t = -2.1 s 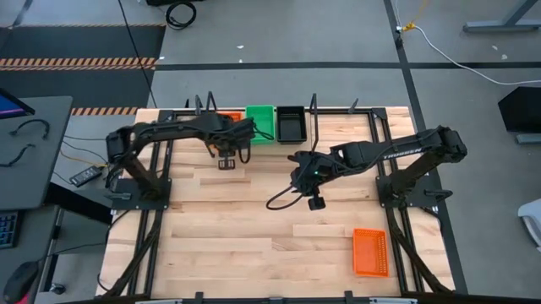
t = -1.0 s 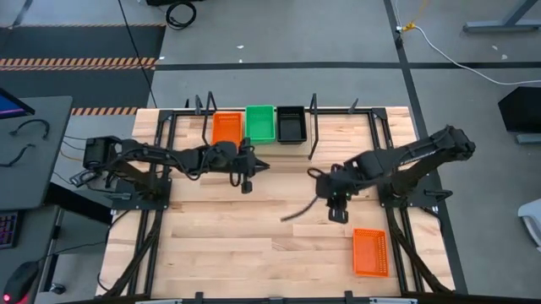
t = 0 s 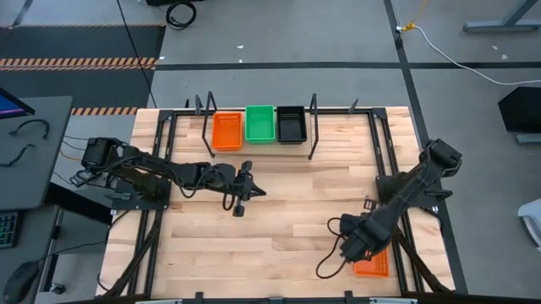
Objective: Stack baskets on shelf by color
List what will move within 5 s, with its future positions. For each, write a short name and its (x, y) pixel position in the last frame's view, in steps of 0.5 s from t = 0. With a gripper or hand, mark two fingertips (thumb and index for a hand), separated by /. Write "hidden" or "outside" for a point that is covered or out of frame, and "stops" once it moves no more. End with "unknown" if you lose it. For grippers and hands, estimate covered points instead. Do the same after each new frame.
orange plastic basket: (370, 253) (370, 252) (364, 248) (334, 227) (305, 207) (286, 193) (284, 191) (284, 180) (258, 154) (236, 133) (231, 124)
robot's left gripper: (266, 194)/(266, 195) (265, 198)/(265, 198) (264, 203)/(264, 204) (262, 205)/(262, 205) (260, 206)/(260, 207) (260, 206)/(259, 207) (258, 206)/(258, 207) (260, 198)/(260, 200) (250, 181)/(251, 188) (242, 169)/(243, 176) (240, 168)/(242, 175)
robot's right gripper: (365, 234)/(367, 226) (370, 235)/(372, 227) (367, 231)/(369, 225) (327, 221)/(327, 220) (301, 187)/(301, 187) (288, 173)/(288, 173) (288, 172)/(288, 172) (290, 162)/(290, 162) (269, 129)/(269, 129) (239, 113)/(239, 113) (234, 105)/(234, 105)

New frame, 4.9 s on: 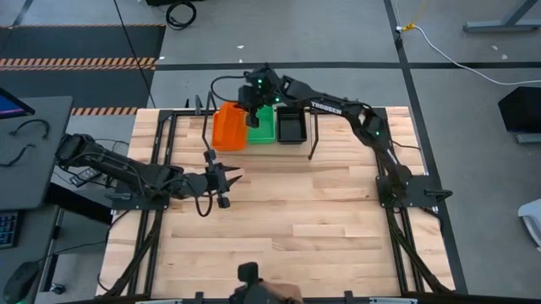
human hand: (256, 294)/(260, 282) (257, 283)/(261, 269) (257, 280)/(261, 264) (259, 279)/(264, 262) outside outside outside outside outside outside outside
robot's left gripper: (240, 168)/(242, 175) (240, 168)/(242, 175) (240, 169)/(242, 176) (239, 168)/(241, 175) (230, 153)/(234, 159) (232, 150)/(235, 156) (225, 144)/(228, 151) (223, 148)/(223, 154) (228, 141)/(227, 147) (226, 137)/(225, 143) (227, 141)/(227, 142)
robot's right gripper: (234, 107)/(234, 107) (236, 102)/(237, 101) (235, 103)/(236, 96) (235, 95)/(237, 83) (265, 122)/(266, 111) (275, 157)/(276, 146) (296, 174)/(297, 165) (294, 183)/(294, 174) (294, 189)/(294, 180) (293, 193)/(293, 183) (293, 194)/(293, 185)

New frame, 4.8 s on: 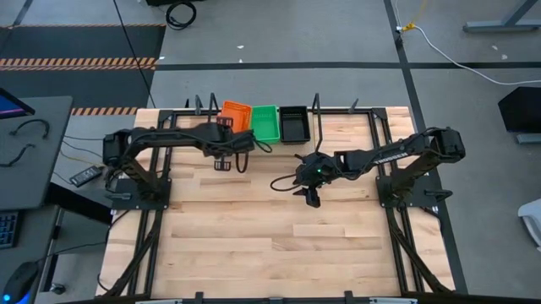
robot's left gripper: (227, 141)/(227, 144) (229, 138)/(229, 139) (232, 143)/(232, 144) (231, 143)/(232, 147) (234, 143)/(236, 150) (233, 142)/(236, 149) (235, 145)/(235, 146) (231, 145)/(231, 146) stops

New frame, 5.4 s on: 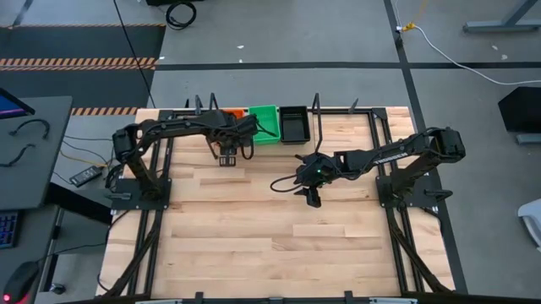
robot's left gripper: (231, 142)/(231, 149) (244, 137)/(244, 145) (258, 138)/(258, 145) (263, 138)/(263, 145) (261, 142)/(261, 149) (258, 148)/(258, 152) (260, 143)/(260, 146) (260, 145)/(260, 149) (260, 141)/(260, 144) (265, 142)/(265, 146) (272, 145)/(272, 145)
robot's right gripper: (294, 194)/(294, 185) (294, 194)/(294, 185) (300, 204)/(299, 195) (300, 206)/(299, 196) (301, 206)/(299, 197) (301, 206)/(299, 197) (301, 206)/(299, 197) (301, 206)/(299, 197) (301, 209)/(300, 200) (302, 207)/(301, 197) (304, 185)/(305, 176)

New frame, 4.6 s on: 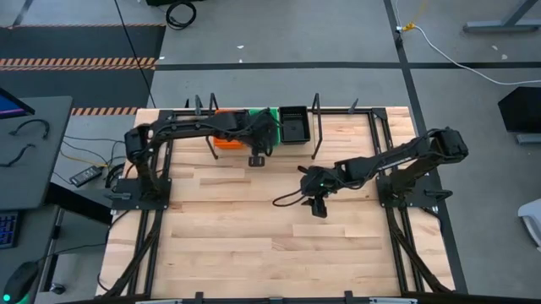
robot's left gripper: (268, 144)/(268, 147) (269, 148)/(269, 148) (235, 167)/(235, 167) (221, 173)/(221, 173) (216, 174)/(216, 174) stops
robot's right gripper: (302, 205)/(302, 195) (307, 181)/(308, 174) (324, 170)/(324, 170) (337, 167)/(337, 167) (336, 173)/(336, 173) stops

